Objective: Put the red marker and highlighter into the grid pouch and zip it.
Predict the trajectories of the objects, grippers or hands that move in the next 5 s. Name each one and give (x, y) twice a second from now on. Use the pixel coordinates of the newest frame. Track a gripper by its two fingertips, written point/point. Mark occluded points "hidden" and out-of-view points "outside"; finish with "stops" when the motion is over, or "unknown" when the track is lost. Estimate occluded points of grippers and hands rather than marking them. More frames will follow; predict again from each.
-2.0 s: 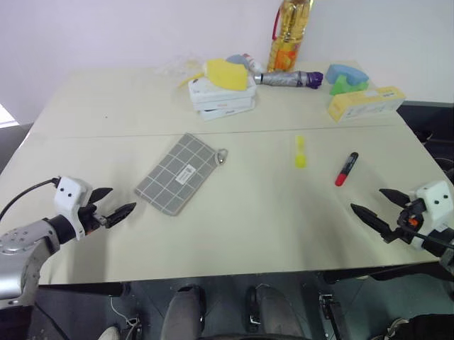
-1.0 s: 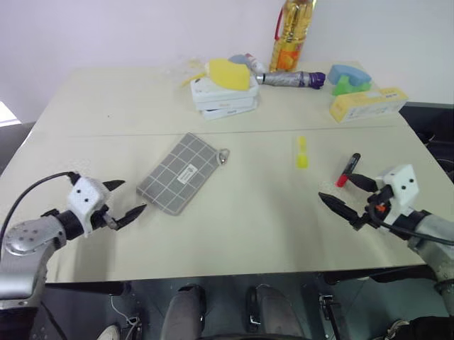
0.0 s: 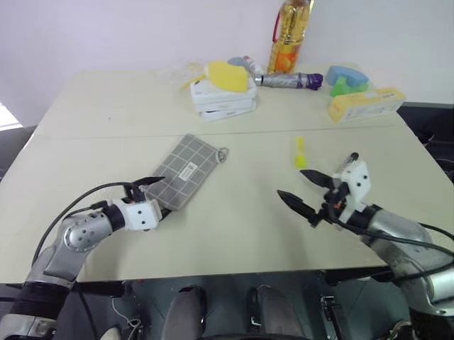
grey grid pouch: (180, 172) (178, 172) (175, 171) (172, 173) (174, 172) (175, 169) (190, 169) (209, 170) (213, 171) (209, 171) (214, 167)
left gripper: (165, 177)/(177, 205) (163, 177)/(175, 206) (161, 178)/(174, 206) (165, 191)/(172, 222) (174, 172)/(182, 198) (172, 184)/(171, 187) (184, 183)/(184, 188) (200, 183)/(200, 190) (203, 184)/(202, 191) (201, 187)/(200, 193) (206, 181)/(207, 187)
right gripper: (277, 190)/(299, 171) (234, 182)/(248, 167) (196, 175)/(201, 167) (192, 172)/(196, 166) (192, 172)/(196, 166) (190, 172)/(194, 166) (213, 172)/(223, 164) (240, 173)/(257, 160) (260, 161)/(263, 159) (267, 161)/(270, 159) (231, 179)/(233, 176)

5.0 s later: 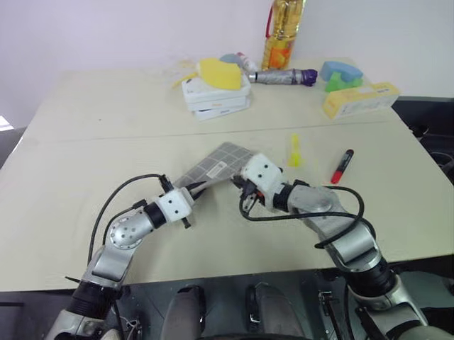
grey grid pouch: (214, 167) (224, 159) (232, 150) (229, 149) (226, 150) (225, 150) (230, 152) (231, 152) (232, 152) (237, 160) (247, 181)
yellow highlighter: (297, 151) (297, 151) (297, 151) (297, 151) (297, 151) (292, 150) (283, 155) (280, 158) (281, 159) (277, 170) (270, 186)
left gripper: (206, 181)/(207, 187) (215, 171)/(216, 177) (224, 163)/(226, 168) (219, 162)/(221, 167) (214, 163)/(217, 168) (210, 165)/(213, 169) (212, 166)/(215, 170) (212, 166)/(216, 170) (213, 165)/(217, 169) (217, 173)/(220, 178) (223, 185)/(224, 192)
right gripper: (231, 179)/(233, 176) (222, 181)/(228, 171) (218, 182)/(228, 162) (241, 179)/(257, 155) (275, 163)/(289, 153) (291, 162)/(300, 157) (286, 169)/(295, 160) (284, 172)/(294, 162) (284, 173)/(293, 163) (283, 183)/(291, 171) (276, 198)/(282, 182)

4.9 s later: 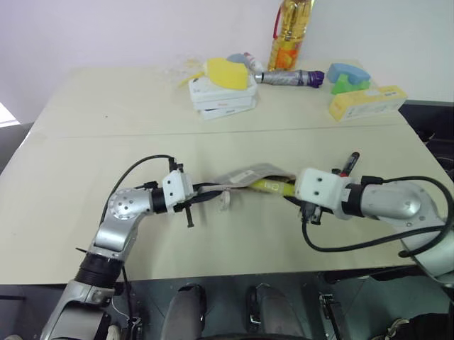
grey grid pouch: (246, 178) (248, 192) (244, 172) (237, 160) (242, 149) (250, 156) (253, 160) (257, 173) (260, 183) (261, 153) (264, 140)
yellow highlighter: (270, 186) hidden (254, 176) hidden hidden hidden hidden hidden hidden hidden hidden
red and black marker: (345, 168) (345, 168) hidden (345, 168) (341, 165) (324, 153) (301, 160) (284, 176) (272, 188) (265, 152) (268, 137)
left gripper: (221, 184)/(223, 191) (231, 190)/(231, 198) (219, 171)/(223, 177) (216, 157)/(220, 162) (220, 154)/(223, 159) (224, 162)/(228, 167) (228, 166)/(231, 171) (234, 179)/(236, 185) (239, 187)/(239, 194) (238, 158)/(240, 164) (240, 144)/(244, 150)
right gripper: (283, 196)/(287, 181) (250, 203)/(262, 184) (296, 178)/(317, 150) (335, 168)/(355, 169) (337, 171)/(345, 170) (327, 162)/(333, 155) (309, 168)/(314, 160) (291, 180)/(294, 171) (266, 193)/(277, 170) (260, 182)/(279, 153) (256, 169)/(274, 150)

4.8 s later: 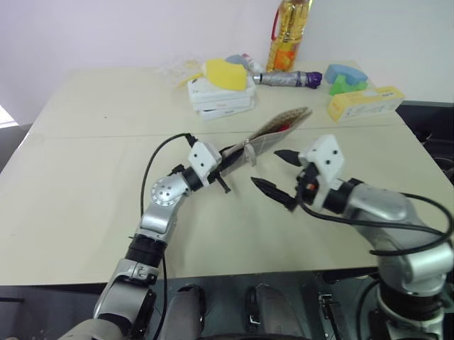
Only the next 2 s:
grey grid pouch: (264, 140) (264, 140) (265, 147) (257, 167) (250, 187)
left gripper: (240, 144)/(244, 149) (241, 145)/(244, 150) (237, 151)/(241, 158) (209, 167)/(218, 181) (180, 182)/(194, 204)
right gripper: (250, 177)/(273, 152) (263, 158)/(274, 147) (290, 146)/(296, 141) (305, 179)/(320, 163) (320, 211)/(343, 186)

